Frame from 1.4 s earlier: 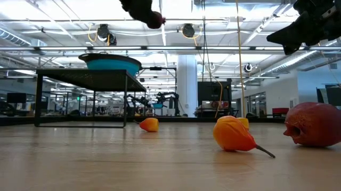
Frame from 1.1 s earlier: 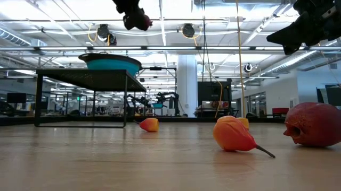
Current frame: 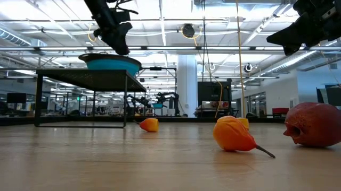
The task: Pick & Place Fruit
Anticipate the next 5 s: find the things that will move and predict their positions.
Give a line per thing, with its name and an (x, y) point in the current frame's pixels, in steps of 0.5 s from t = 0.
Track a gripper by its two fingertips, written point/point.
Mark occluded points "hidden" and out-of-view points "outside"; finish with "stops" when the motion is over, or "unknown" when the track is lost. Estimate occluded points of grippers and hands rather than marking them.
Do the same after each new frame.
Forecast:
robot's left gripper: (121, 52)/(126, 52) (107, 48)/(113, 46) (102, 55)/(109, 53) (107, 65)/(113, 64) (109, 69)/(115, 69) (109, 69)/(116, 69) (106, 59)/(115, 58) (112, 30)/(119, 24) (117, 16)/(119, 13) (118, 5)/(118, 5) outside
robot's right gripper: (268, 41)/(268, 41) (268, 40)/(268, 40) (268, 40)/(268, 40) (268, 40)/(268, 40) (268, 40)/(268, 40) (268, 40)/(268, 40) (268, 40)/(268, 40) (267, 39)/(267, 39) (268, 39)/(268, 39) (268, 39)/(268, 39) (268, 20)/(268, 20)

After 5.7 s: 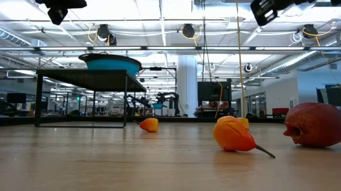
red pomegranate: (313, 125) (313, 125) (313, 125) (313, 125) (313, 125) (313, 125) (313, 125) (309, 121) (257, 63) hidden hidden
robot's left gripper: (86, 5)/(86, 4) (74, 8)/(74, 7) (67, 16)/(66, 15) (64, 24)/(64, 24) (64, 24)/(63, 23) (62, 29)/(61, 28) stops
robot's right gripper: outside outside (266, 15)/(264, 16) (295, 13)/(273, 33) (313, 36)/(271, 67) (320, 84)/(279, 100) (330, 127)/(290, 127) (320, 126)/(289, 127) (276, 81)/(261, 92) outside outside

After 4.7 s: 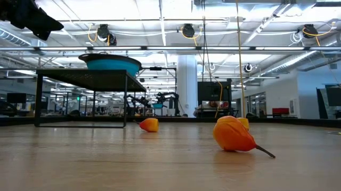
robot's left gripper: (62, 29)/(61, 27) (62, 29)/(61, 27) (62, 29)/(61, 27) (62, 29)/(61, 27) (62, 29)/(61, 27) (63, 28)/(62, 26) (72, 23)/(71, 21) (77, 33)/(76, 31) (96, 4)/(96, 2) outside outside
robot's right gripper: outside outside outside outside outside outside outside (166, 4)/(171, 7) outside outside outside

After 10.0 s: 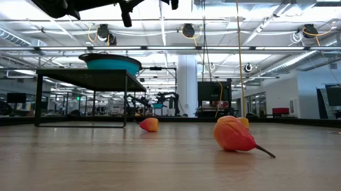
red pomegranate: hidden hidden hidden hidden hidden hidden (143, 3) (142, 12) (141, 23) (134, 32) (120, 41)
robot's left gripper: outside outside outside outside outside outside (148, 2)/outside (146, 18)/(146, 4) (144, 29)/(146, 18) (140, 33)/(145, 27) (120, 48)/(126, 46)
robot's right gripper: outside outside outside outside outside outside (174, 12)/(174, 18) (183, 17)/(183, 18) outside outside outside

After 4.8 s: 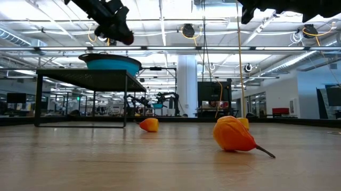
red pomegranate: (127, 38) (110, 46) (100, 50) hidden hidden hidden hidden hidden hidden hidden hidden
robot's left gripper: (128, 41)/(134, 38) (108, 53)/(113, 54) (96, 56)/(101, 56) (98, 62)/(103, 62) (97, 63)/(102, 63) (96, 63)/(103, 63) (95, 32)/(104, 28) (88, 12)/(92, 8) (88, 1)/(88, 0) (89, 6)/(89, 6) (86, 12)/(86, 12)
robot's right gripper: outside outside outside outside outside outside outside outside outside (229, 29)/(229, 29) (247, 68)/(244, 69)

